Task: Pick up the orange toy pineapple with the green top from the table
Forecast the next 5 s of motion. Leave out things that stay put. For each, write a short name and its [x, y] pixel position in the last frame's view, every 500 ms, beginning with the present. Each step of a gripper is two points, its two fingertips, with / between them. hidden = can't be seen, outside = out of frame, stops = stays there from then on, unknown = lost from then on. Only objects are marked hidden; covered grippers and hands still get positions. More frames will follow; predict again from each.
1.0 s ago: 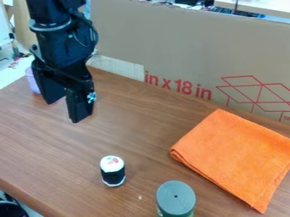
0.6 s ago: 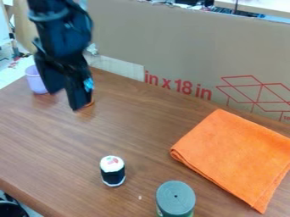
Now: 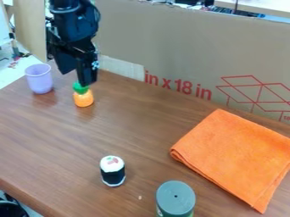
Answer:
orange toy pineapple with green top: [83, 94] [83, 94] [83, 94] [83, 94] [83, 94] [80, 94] [46, 86] hidden hidden hidden hidden
black robot gripper: [68, 71]/[87, 84] [74, 69]/[94, 81] [73, 80]/[92, 91] [67, 81]/[87, 91] [66, 85]/[84, 93] [66, 88]/[80, 93] [29, 81]/[47, 86] outside outside outside outside

